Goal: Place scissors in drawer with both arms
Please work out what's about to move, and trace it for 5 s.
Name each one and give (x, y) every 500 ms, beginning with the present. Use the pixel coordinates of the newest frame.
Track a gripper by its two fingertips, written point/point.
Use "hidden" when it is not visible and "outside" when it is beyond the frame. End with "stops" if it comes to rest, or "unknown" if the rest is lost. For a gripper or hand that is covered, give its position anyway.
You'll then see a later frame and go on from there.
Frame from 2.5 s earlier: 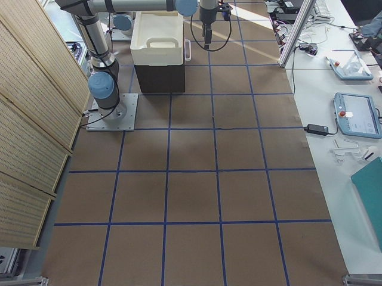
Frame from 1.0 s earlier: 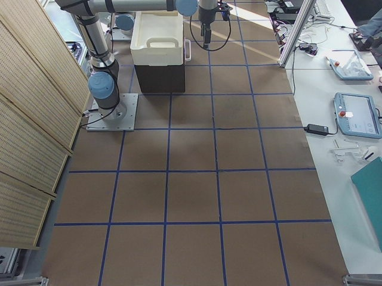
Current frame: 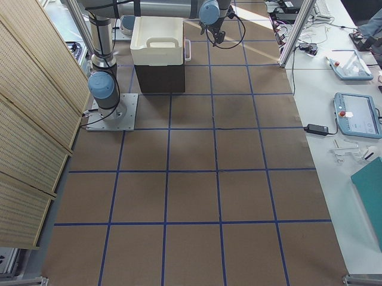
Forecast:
left gripper: (214, 46)/(202, 35) (212, 48)/(199, 40) (209, 50)/(196, 46) (207, 52)/(194, 49) (205, 52)/(193, 49) (203, 53)/(192, 49) (201, 54)/(190, 49) (200, 55)/(190, 50) (199, 55)/(189, 51) stops

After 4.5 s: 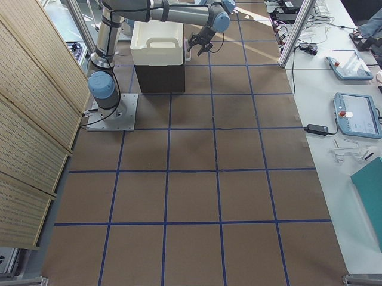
wooden drawer with white handle: (169, 54) (171, 54) (175, 54) (181, 54) (187, 54) (193, 54) (197, 55) (200, 55) stops
left gripper: (198, 55)/(188, 51) (196, 56)/(190, 52) (199, 56)/(194, 53) (204, 56)/(200, 54) (210, 57)/(206, 54) (217, 58)/(212, 55) (224, 56)/(217, 55) (231, 54)/(221, 54) (227, 52)/(212, 49) (216, 51)/(199, 45) (209, 49)/(196, 42)

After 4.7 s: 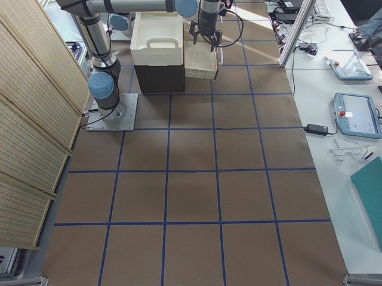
scissors: hidden hidden (206, 37) (206, 39) (205, 44) (204, 48) stops
left gripper: (212, 51)/(195, 44) (207, 49)/(197, 41) (202, 46)/(199, 38) (200, 45)/(200, 37) stops
right gripper: outside outside (205, 35)/(209, 35) (203, 35)/(209, 35) (200, 36)/(209, 35) (196, 36)/(209, 36) outside outside outside outside outside

